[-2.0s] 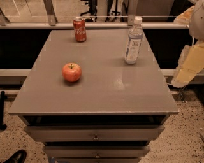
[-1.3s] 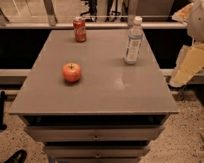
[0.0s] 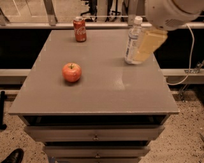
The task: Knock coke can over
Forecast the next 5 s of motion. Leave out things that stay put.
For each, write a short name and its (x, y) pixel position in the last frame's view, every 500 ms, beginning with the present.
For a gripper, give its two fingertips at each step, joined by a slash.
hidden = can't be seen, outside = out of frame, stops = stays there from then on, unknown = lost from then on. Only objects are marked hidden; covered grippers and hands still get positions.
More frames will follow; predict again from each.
robot gripper: (135, 63)/(140, 0) (123, 56)/(127, 0) (111, 51)/(115, 1) (100, 48)/(106, 3) (99, 47)/(106, 4) (89, 43)/(99, 8) (81, 39)/(91, 13) (75, 37)/(84, 17) (71, 34)/(80, 18) (69, 32)/(76, 19) (70, 29)/(76, 19)

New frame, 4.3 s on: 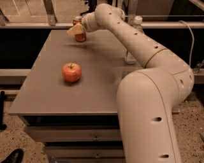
red coke can: (80, 29) (80, 27) (80, 25) (80, 24) (81, 25) (82, 35) (83, 46) (85, 47) (84, 48) (81, 50) (79, 52)
robot gripper: (68, 33)/(76, 19) (70, 30)/(76, 19) (71, 27)/(76, 19) (73, 26)/(77, 19) (75, 28)/(78, 20) (78, 39)/(79, 30) (81, 51)/(81, 40) (83, 53)/(82, 42) (82, 56)/(80, 44) (81, 59)/(75, 44) (83, 63)/(70, 41)

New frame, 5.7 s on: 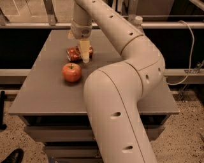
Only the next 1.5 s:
robot gripper: (86, 62)/(70, 38) (91, 55)/(79, 27) (100, 50)/(95, 18) (106, 48)/(106, 14)

